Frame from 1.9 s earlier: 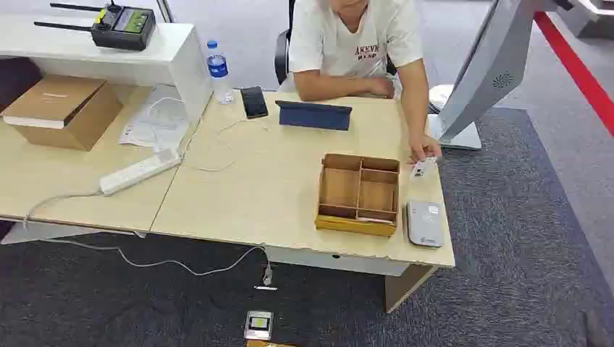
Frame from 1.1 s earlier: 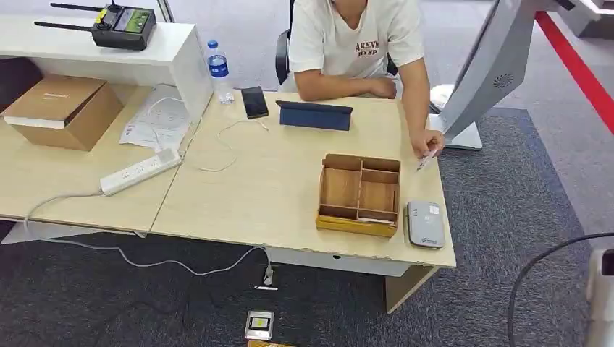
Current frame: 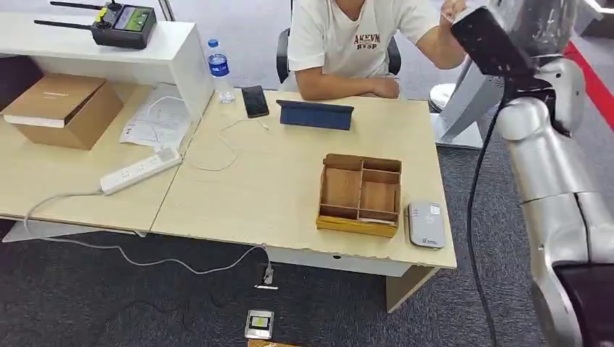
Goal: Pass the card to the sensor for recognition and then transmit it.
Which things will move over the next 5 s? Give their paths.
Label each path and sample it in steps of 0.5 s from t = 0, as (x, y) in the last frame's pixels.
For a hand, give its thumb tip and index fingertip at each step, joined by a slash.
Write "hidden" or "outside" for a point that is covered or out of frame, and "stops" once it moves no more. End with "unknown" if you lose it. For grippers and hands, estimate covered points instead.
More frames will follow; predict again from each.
white ID card: (463, 15) (413, 49) (401, 78) (410, 80) (417, 84) (430, 100) (475, 157) (472, 192) (460, 209) (450, 215) (445, 217)
right robot hand: (483, 21)/(499, 0) (419, 63)/(429, 2) (405, 91)/(403, 23) (413, 90)/(410, 61) (417, 90)/(412, 79) (431, 105)/(428, 90) (477, 163)/(473, 150) (473, 197)/(470, 186) (463, 212)/(460, 202) (453, 220)/(449, 211) (449, 221)/(445, 213)
human hand on the right: (448, 16)/(458, 11) (408, 38)/(415, 39) (398, 64)/(406, 67) (407, 69)/(415, 70) (412, 67)/(419, 69) (404, 151)/(411, 156) (394, 154)/(400, 160) stops
human hand on the left: (392, 84)/(396, 96) (392, 84)/(396, 96) (392, 85)/(395, 96) (392, 85)/(396, 96) (392, 84)/(396, 96) (390, 85)/(393, 97) (381, 86)/(386, 97) stops

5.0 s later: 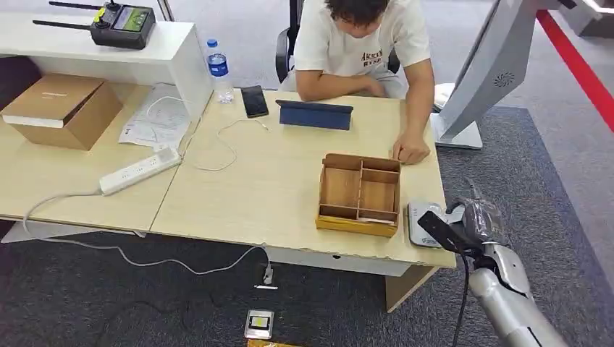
white ID card: (445, 217) (442, 221) (441, 223) (439, 224) (449, 197) (466, 151) (483, 105) (466, 78) (447, 64) (432, 71) (403, 103)
right robot hand: (449, 221)/(445, 213) (447, 227)/(444, 219) (445, 230)/(442, 221) (443, 232)/(440, 223) (451, 205)/(448, 195) (466, 158)/(463, 148) (481, 112)/(478, 101) (465, 85)/(461, 73) (445, 72)/(441, 60) (434, 76)/(432, 48) (423, 81)/(430, 28)
human hand on the right: (394, 154)/(400, 160) (394, 154)/(400, 160) (394, 154)/(400, 160) (394, 154)/(400, 160) (399, 134)/(410, 134) (407, 101)/(425, 92) (416, 67)/(441, 49) (430, 65)/(448, 53) (438, 70)/(449, 65) (430, 76)/(440, 75) (404, 99)/(412, 106)

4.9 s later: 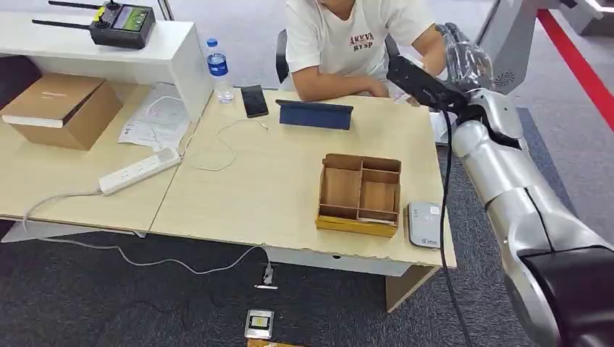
white ID card: (402, 98) (406, 136) stops
right robot hand: (427, 81)/(436, 26) (403, 84)/(390, 41) (401, 130)/(391, 85) (398, 176)/(391, 129) (396, 219)/(392, 171) (389, 229)/(393, 171) (385, 233)/(393, 174) (378, 237)/(386, 181) (369, 243)/(377, 190) stops
human hand on the right: (403, 96)/(411, 103) (409, 120)/(416, 125) (395, 125)/(402, 131) (381, 130)/(388, 136) (368, 135)/(374, 142) (367, 137)/(373, 143) stops

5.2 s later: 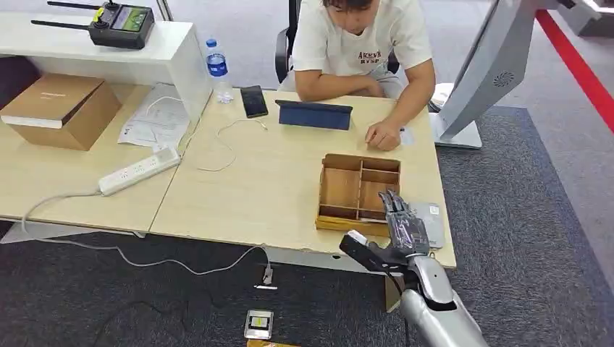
brown patterned card: (376, 219) (376, 219) (376, 219) (376, 219) (376, 219) (376, 219) (376, 219) (376, 219) (376, 219) (375, 220) (391, 186)
right robot hand: (366, 242)/(380, 193) (362, 237)/(375, 187) (365, 232)/(379, 182) (372, 230)/(388, 181) (379, 228)/(397, 180) (381, 228)/(400, 181) (376, 229)/(392, 181) (373, 226)/(379, 193) (375, 225)/(370, 213) (374, 228)/(370, 217) (393, 191)/(390, 180)

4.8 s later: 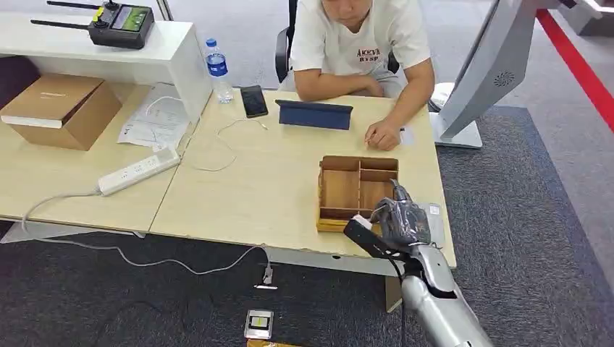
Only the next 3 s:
brown patterned card: (374, 220) (416, 134) (427, 67) hidden (369, 118) (375, 130) (381, 142)
right robot hand: (373, 229)/(370, 219) (422, 134)/(418, 122) (433, 70)/(429, 58) (415, 71)/(410, 60) (401, 73)/(406, 35) outside outside
human hand on the right: (366, 139)/(370, 146) (373, 131)/(376, 138) (398, 91)/(410, 87) (405, 78)/(415, 78) (380, 106)/(379, 123) (380, 126)/(377, 146) (387, 139)/(383, 157)

